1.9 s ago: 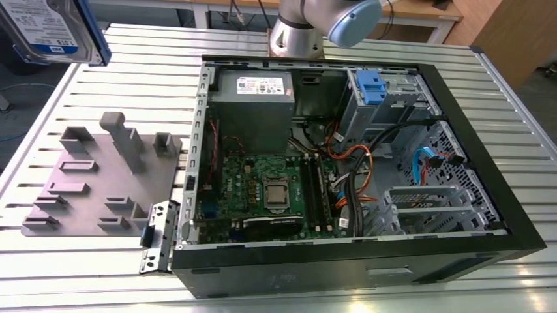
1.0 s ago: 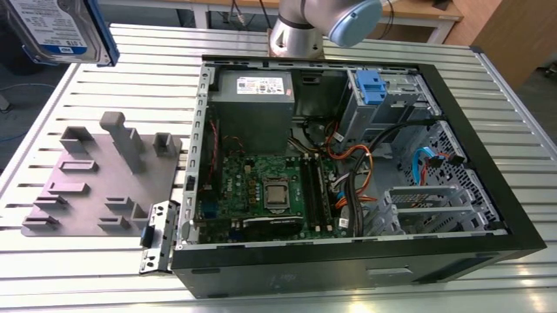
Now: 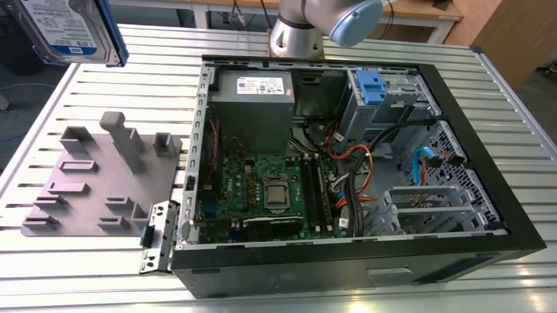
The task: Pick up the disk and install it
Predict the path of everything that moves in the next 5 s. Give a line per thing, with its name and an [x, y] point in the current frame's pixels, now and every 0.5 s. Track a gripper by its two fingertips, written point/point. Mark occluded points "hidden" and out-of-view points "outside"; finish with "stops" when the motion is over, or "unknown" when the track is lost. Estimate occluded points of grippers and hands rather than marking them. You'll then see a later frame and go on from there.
hard disk in blue caddy: [70, 21] [75, 21] [80, 21] [85, 22] [91, 22] [98, 22] [105, 22] [112, 22] [119, 23] [126, 23] [133, 23]

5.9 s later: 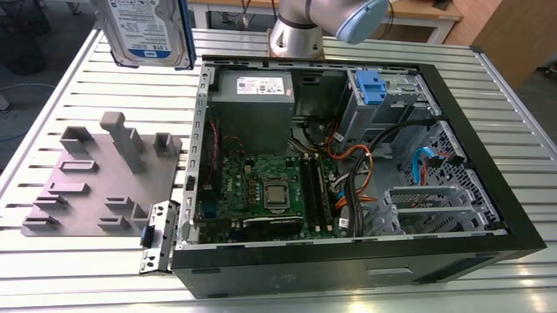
hard disk in blue caddy: [146, 23] [153, 23] [161, 23] [168, 23] [174, 23] [181, 23] [188, 23] [195, 23] [201, 23] [208, 24] [215, 24]

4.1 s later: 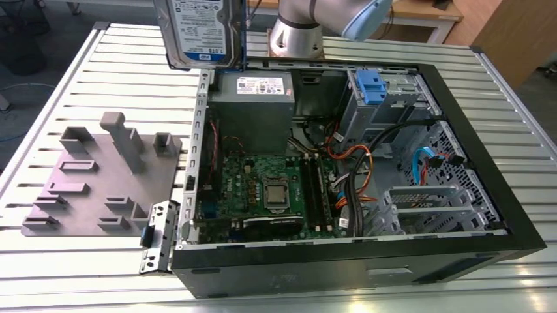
hard disk in blue caddy: [203, 23] [210, 24] [217, 24] [224, 24] [232, 24] [239, 25] [247, 25] [255, 25] [262, 25] [270, 26] [277, 26]

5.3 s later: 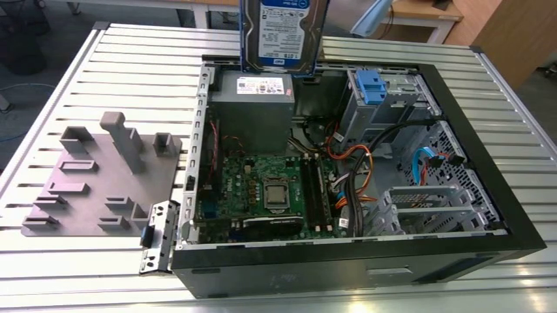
hard disk in blue caddy: [282, 26] [290, 26] [299, 26] [307, 26] [315, 27] [322, 27] [328, 27] [334, 28] [340, 28] [346, 28] [351, 28]

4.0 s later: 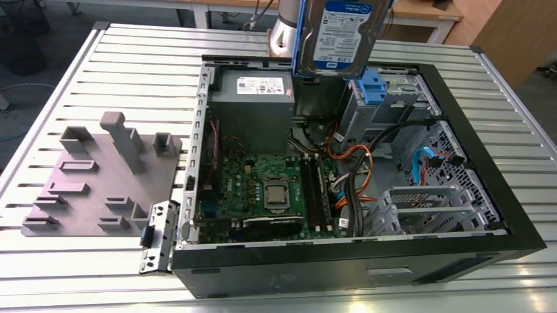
hard disk in blue caddy: [340, 28] [346, 28] [351, 28] [357, 28] [362, 29] [364, 29] [366, 30] [368, 33] [371, 37] [373, 41] [376, 45]
robot gripper: outside outside outside outside outside outside outside [381, 7]/[377, 1] [384, 12]/[379, 4] [386, 16]/[381, 8] [389, 21]/[384, 12]

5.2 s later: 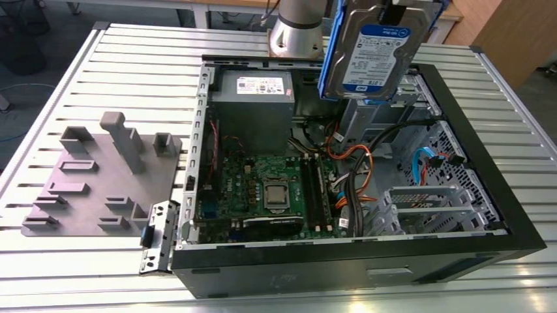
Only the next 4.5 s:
hard disk in blue caddy: [377, 46] [380, 52] [383, 58] [387, 63] [390, 69] [392, 75] [395, 83] [397, 89] [400, 95] [402, 101]
robot gripper: [390, 23]/[385, 13] [393, 29]/[388, 19] [396, 36]/[390, 25] [399, 42]/[393, 31] [402, 48]/[397, 37] [404, 54]/[399, 42] [408, 62]/[403, 50] [411, 68]/[406, 56] [415, 75]/[409, 62] [418, 81]/[412, 68]

